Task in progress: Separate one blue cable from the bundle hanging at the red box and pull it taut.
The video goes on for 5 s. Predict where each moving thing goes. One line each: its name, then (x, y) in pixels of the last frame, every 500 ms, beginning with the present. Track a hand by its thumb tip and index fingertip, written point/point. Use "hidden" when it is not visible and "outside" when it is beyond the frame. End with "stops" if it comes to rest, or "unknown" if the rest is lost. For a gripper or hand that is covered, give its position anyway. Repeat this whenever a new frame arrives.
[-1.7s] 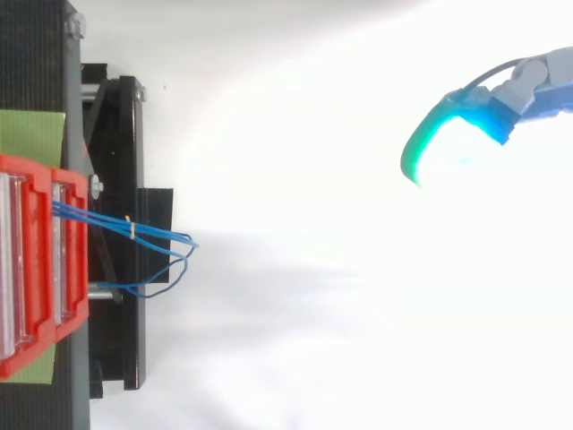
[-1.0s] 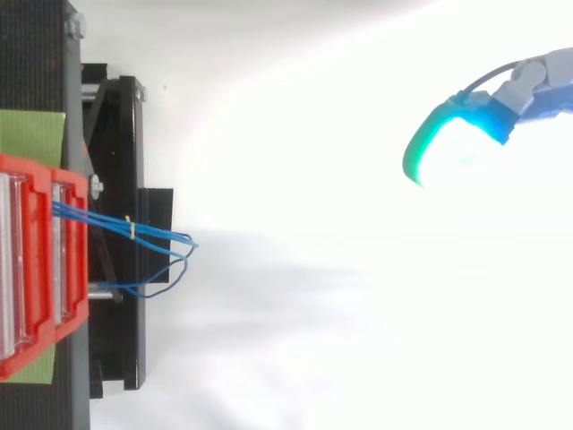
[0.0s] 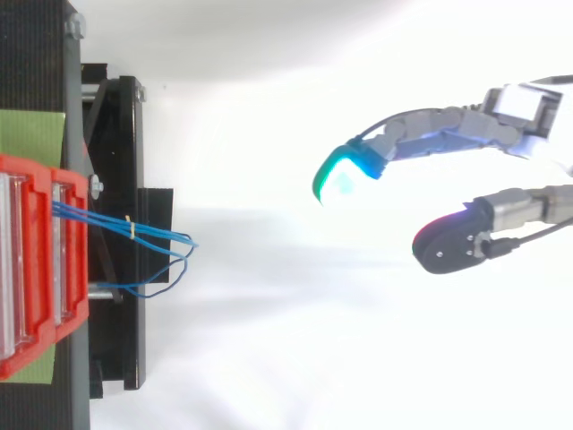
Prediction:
blue cable with yellow tag: (140, 244) (140, 244) (140, 244) (140, 244) (140, 244) (140, 244) (140, 245) (136, 260) (131, 285) (140, 278) (149, 273)
blue cable: (141, 233) (141, 233) (141, 233) (141, 233) (141, 233) (141, 233) (141, 234) (139, 251) (136, 279) (147, 274) (159, 270)
blue cable: (140, 228) (140, 228) (140, 228) (140, 228) (140, 228) (140, 228) (140, 229) (138, 245) (136, 271) (146, 267) (157, 263)
robot hand: (407, 249)/(335, 206) (358, 228)/(293, 192) (308, 207)/(252, 178) (261, 196)/(209, 173) (237, 218)/(180, 193) (210, 242)/(155, 217) (190, 264)/(137, 241) (179, 296)/(127, 274) (171, 333)/(122, 313) (171, 320)/(144, 315) (175, 310)/(163, 314)

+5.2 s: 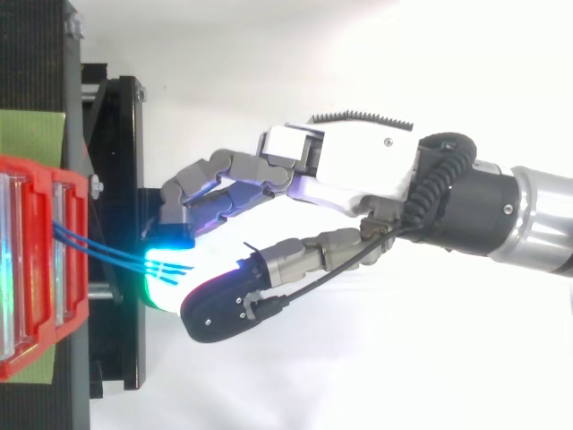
blue cable with yellow tag: (152, 274) (164, 268) (167, 260) (168, 256) (168, 260) (154, 273) (130, 288) (111, 301) stops
blue cable: (165, 271) (176, 262) (181, 254) (181, 251) (181, 258) (181, 261) (181, 261) (181, 259) stops
blue cable: (163, 263) (174, 253) (179, 243) (180, 243) (180, 251) (179, 255) (179, 255) (179, 254) (179, 248) stops
robot hand: (180, 311)/(167, 310) (201, 314)/(187, 300) (207, 293)/(193, 292) (195, 265)/(192, 288) (191, 266)/(192, 286) (201, 282)/(194, 284) (212, 297)/(197, 280) (217, 299)/(199, 275) (204, 258)/(200, 269) (209, 266)/(201, 268) (215, 281)/(204, 268)

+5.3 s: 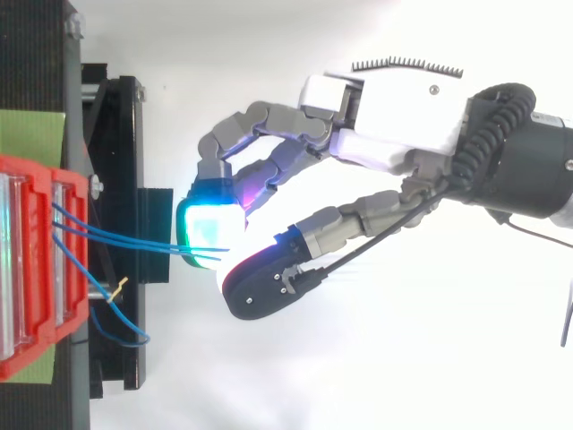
blue cable with yellow tag: (107, 299) (107, 299) (107, 298) (108, 296) (110, 294) (109, 293) (108, 293) (113, 290) (119, 287) stops
blue cable: (183, 255) (183, 254) (183, 250) (183, 249) (183, 251) (185, 249) (188, 236) (194, 229) (199, 222) stops
blue cable: (179, 248) (179, 247) (179, 243) (179, 240) (178, 238) (173, 233) (164, 225) (152, 220) (140, 216) stops
robot hand: (218, 290)/(206, 268) (218, 287)/(206, 267) (216, 282)/(207, 266) (217, 280)/(210, 266) (223, 284)/(214, 264) (231, 269)/(218, 256) (231, 236)/(220, 246) (230, 231)/(224, 241) (229, 225)/(228, 237) (235, 219)/(233, 236) (242, 248)/(235, 237)

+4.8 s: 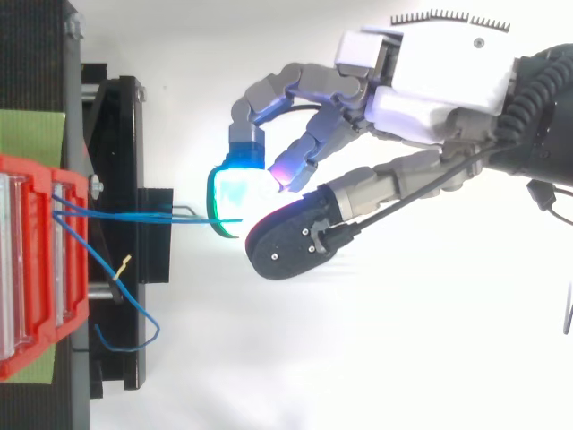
blue cable: (201, 221) (201, 219) (202, 221) (208, 224) (209, 227) (215, 226) (216, 230) (218, 234) (220, 230) (221, 223) (223, 221)
robot hand: (243, 249)/(235, 236) (240, 245)/(236, 237) (242, 250)/(243, 241) (244, 248)/(249, 247) (244, 244)/(254, 248) (243, 247)/(256, 247) (243, 250)/(258, 250) (245, 251)/(258, 251) (242, 240)/(260, 252) (243, 233)/(259, 255) (244, 237)/(257, 256)

